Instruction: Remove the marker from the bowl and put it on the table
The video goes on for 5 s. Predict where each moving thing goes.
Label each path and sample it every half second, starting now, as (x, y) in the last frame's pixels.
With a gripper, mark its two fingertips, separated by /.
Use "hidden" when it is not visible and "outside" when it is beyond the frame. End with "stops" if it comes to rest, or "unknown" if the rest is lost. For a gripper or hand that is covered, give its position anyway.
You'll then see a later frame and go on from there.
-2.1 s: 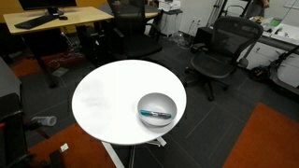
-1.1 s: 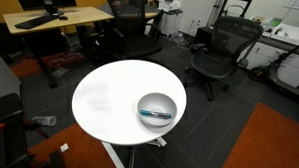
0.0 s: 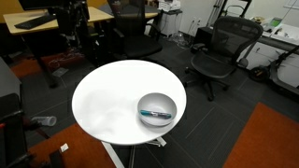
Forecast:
gripper: (77, 46)/(86, 35) (96, 71)/(108, 58) (105, 89)/(117, 74) (105, 89)/(117, 75) (110, 93)/(122, 78) (126, 98)/(136, 82) (139, 102)/(147, 87) (146, 106)/(153, 91) (152, 112)/(158, 98) (157, 118)/(161, 102) (160, 120)/(162, 105)

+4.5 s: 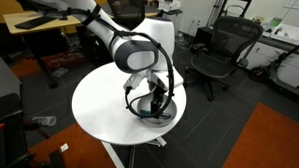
teal marker: (156, 114) (156, 114) (156, 114) (157, 114) (160, 110) (168, 105) (167, 90) (160, 71) (144, 53) (131, 47) (120, 42)
gripper: (157, 117)/(161, 102) (159, 120)/(162, 104) (160, 121)/(162, 111) (162, 118)/(162, 115) (166, 115)/(166, 112) (179, 111)/(179, 108) (180, 99)/(180, 95) (168, 75)/(168, 71) (152, 55)/(152, 53) (139, 49)/(139, 46) (127, 45)/(128, 42)

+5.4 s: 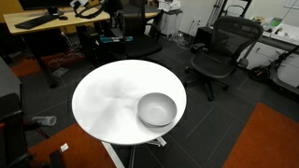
teal marker: (116, 40) (120, 45) (120, 50) (120, 57) (120, 63) (120, 67) (120, 71) (120, 75) (121, 78) stops
gripper: (124, 42)/(124, 40) (126, 47)/(127, 45) (125, 52)/(126, 50) (125, 60)/(126, 58) (125, 65)/(125, 63) (125, 69)/(125, 68) (125, 73)/(126, 71) (126, 76)/(126, 73) (128, 75)/(130, 67) (132, 73)/(133, 64) (135, 65)/(136, 56)

